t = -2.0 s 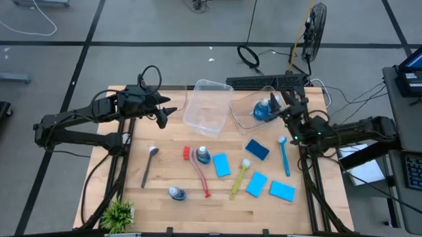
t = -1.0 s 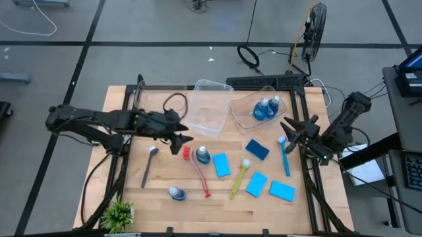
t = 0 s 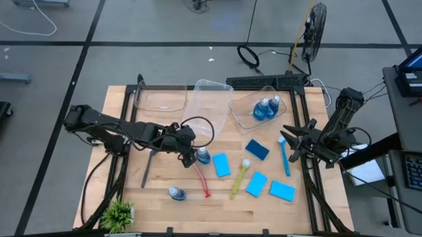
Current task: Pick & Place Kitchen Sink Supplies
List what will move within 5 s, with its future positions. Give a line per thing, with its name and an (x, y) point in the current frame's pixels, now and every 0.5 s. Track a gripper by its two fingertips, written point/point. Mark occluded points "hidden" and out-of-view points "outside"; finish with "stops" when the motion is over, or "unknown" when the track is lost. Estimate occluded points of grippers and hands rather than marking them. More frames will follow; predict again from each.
robot's left gripper: (193, 139)/(198, 149) (191, 139)/(196, 149) (191, 138)/(196, 148) (190, 135)/(197, 149) (193, 143)/(196, 158) (197, 142)/(200, 157) (201, 141)/(203, 157) (206, 142)/(207, 157) (206, 141)/(207, 156) (206, 144)/(207, 154) (206, 147)/(207, 153)

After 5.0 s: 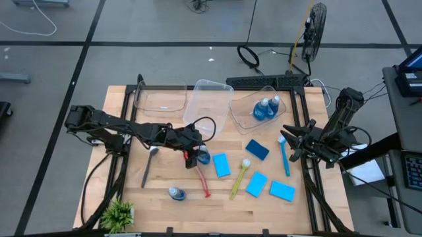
blue dish soap bottle: (203, 155) (208, 149) (224, 136) (242, 132) (255, 128) (253, 129) (251, 130) (250, 131) (250, 130) (250, 131) (252, 123)
robot's left gripper: (206, 147)/(207, 153) (209, 136)/(211, 141) (224, 122)/(226, 129) (249, 113)/(250, 119) (257, 113)/(259, 120) (255, 116)/(256, 122) (254, 116)/(255, 123) (252, 117)/(253, 124) (253, 117)/(253, 124) (253, 109)/(255, 121) (245, 99)/(248, 111)
robot's right gripper: (281, 131)/(283, 127) (281, 132)/(283, 128) (277, 135)/(279, 129) (272, 131)/(277, 120) (263, 130)/(269, 117) (250, 130)/(255, 117) (244, 129)/(247, 117) (242, 127)/(244, 118) (242, 126)/(244, 119) (242, 127)/(244, 121) (244, 119)/(246, 113)

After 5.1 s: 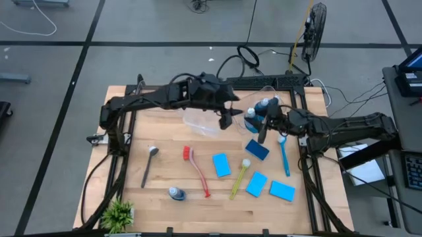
blue dish soap bottle: (253, 121) (255, 110) (255, 111) (255, 112) (253, 112) (252, 112) (250, 112) (249, 112) stops
robot's left gripper: (239, 99)/(242, 110) (217, 104)/(220, 115) (199, 109)/(202, 119) (189, 111)/(191, 121) (189, 112)/(191, 122) (189, 112)/(191, 121) (189, 111)/(191, 121) (189, 111)/(191, 121) (189, 111)/(191, 121) (188, 117)/(190, 127) (178, 144)/(180, 154)
robot's right gripper: (245, 116)/(247, 110) (247, 104)/(251, 98) (247, 100)/(252, 95) (248, 104)/(252, 100) (245, 106)/(249, 101) (244, 106)/(248, 101) (243, 107)/(248, 103) (243, 108)/(248, 103) (244, 105)/(249, 100) (254, 100)/(259, 94) (263, 106)/(266, 99)

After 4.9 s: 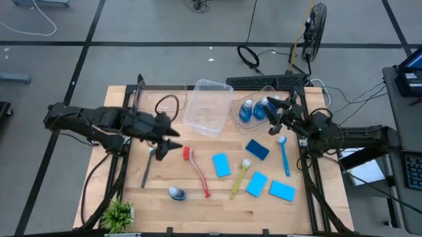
blue dish soap bottle: (177, 194) (177, 194) (177, 194) (177, 194) (177, 194) (181, 194) (181, 194) (181, 194) (181, 194) (182, 191) (191, 179)
robot's left gripper: (181, 136)/(183, 146) (169, 172)/(171, 182) (161, 179)/(162, 191) (164, 177)/(164, 189) (170, 181)/(169, 193) (175, 185)/(174, 197) (181, 185)/(180, 197) (185, 186)/(185, 198) (185, 186)/(185, 197) (186, 188)/(185, 195) (192, 169)/(193, 175)
robot's right gripper: (263, 105)/(266, 98) (263, 107)/(266, 101) (262, 109)/(265, 102) (261, 109)/(265, 102) (262, 109)/(265, 102) (262, 109)/(265, 102) (262, 109)/(265, 102) (262, 109)/(265, 102) (262, 109)/(265, 102) (262, 109)/(265, 102) (258, 116)/(260, 109)

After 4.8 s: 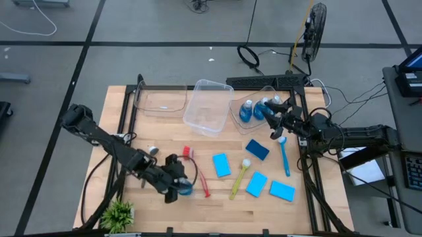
blue dish soap bottle: (184, 187) (200, 167) (214, 152) (221, 148) (223, 149) (224, 149) (225, 150) (224, 149) (225, 147) (240, 120) (242, 117)
robot's left gripper: (189, 179)/(189, 185) (203, 155)/(204, 161) (215, 136)/(217, 142) (227, 136)/(228, 143) (228, 136)/(229, 142) (229, 137)/(230, 143) (230, 137)/(231, 143) (230, 136)/(231, 144) (222, 116)/(226, 132) (205, 116)/(210, 130) (201, 118)/(206, 133)
robot's right gripper: (261, 110)/(264, 103) (250, 130)/(250, 122) (241, 141)/(240, 131) (234, 146)/(231, 135) (229, 148)/(226, 138) (223, 153)/(220, 142) (222, 150)/(220, 143) (222, 149)/(220, 144) (222, 147)/(221, 141) (235, 121)/(237, 115) (245, 111)/(248, 106)

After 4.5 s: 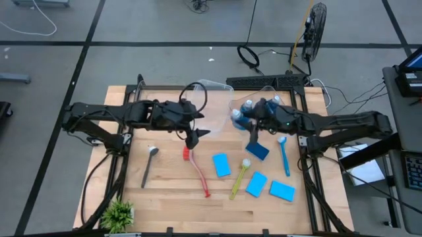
blue dish soap bottle: (240, 120) (242, 117) (245, 115) (246, 113) (245, 115) (245, 115) stops
robot's left gripper: (205, 116)/(210, 130) (201, 118)/(206, 133) (197, 124)/(202, 137) (198, 124)/(203, 137) (199, 123)/(204, 137) (200, 128)/(204, 141) stops
robot's right gripper: (235, 121)/(237, 115) (245, 111)/(248, 106) (247, 110)/(250, 106) (244, 111)/(247, 107) (241, 113)/(245, 109) (241, 114)/(245, 110) (241, 116)/(245, 111) (240, 116)/(245, 111) (240, 116)/(245, 111) (243, 112)/(247, 106) (259, 110)/(263, 102)

